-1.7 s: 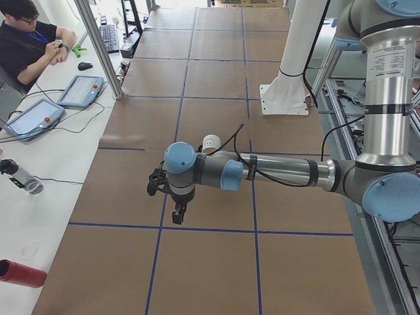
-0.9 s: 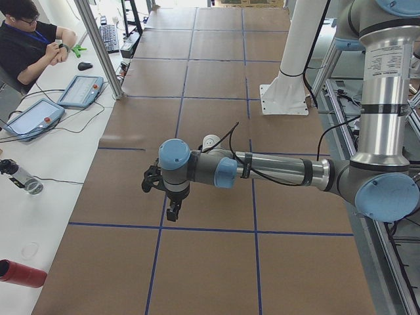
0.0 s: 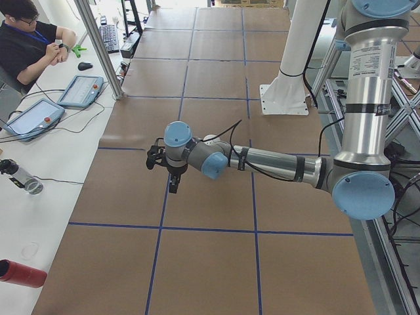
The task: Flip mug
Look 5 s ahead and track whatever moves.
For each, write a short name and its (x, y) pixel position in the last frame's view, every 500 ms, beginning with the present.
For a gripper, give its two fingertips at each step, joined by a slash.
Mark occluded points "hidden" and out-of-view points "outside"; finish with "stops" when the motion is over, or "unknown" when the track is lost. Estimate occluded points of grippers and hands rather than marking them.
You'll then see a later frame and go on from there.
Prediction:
white mug with black handle: (211, 145) (211, 145) (211, 145) (211, 145) (211, 145) (212, 144) (213, 140) (215, 123) hidden hidden hidden
robot's left gripper: (175, 190)/(180, 171) (189, 190)/(189, 171) (203, 173)/(205, 155) (209, 158)/(213, 140) (204, 154)/(207, 137) (208, 148)/(211, 132) (223, 138)/(224, 135) (222, 118)/(222, 116) (222, 108)/(221, 106) (216, 90)/(216, 89) (215, 74)/(214, 73)

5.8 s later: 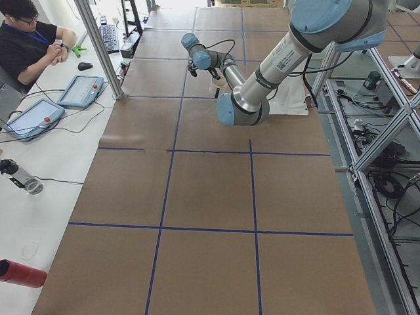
robot's left gripper: (219, 80)/(219, 79) (218, 86)/(218, 85) (221, 90)/(219, 85) (221, 83)/(219, 72) (206, 88)/(205, 74) (182, 126)/(187, 111) (179, 174)/(188, 158) (185, 217)/(193, 197) (185, 231)/(193, 209) stops

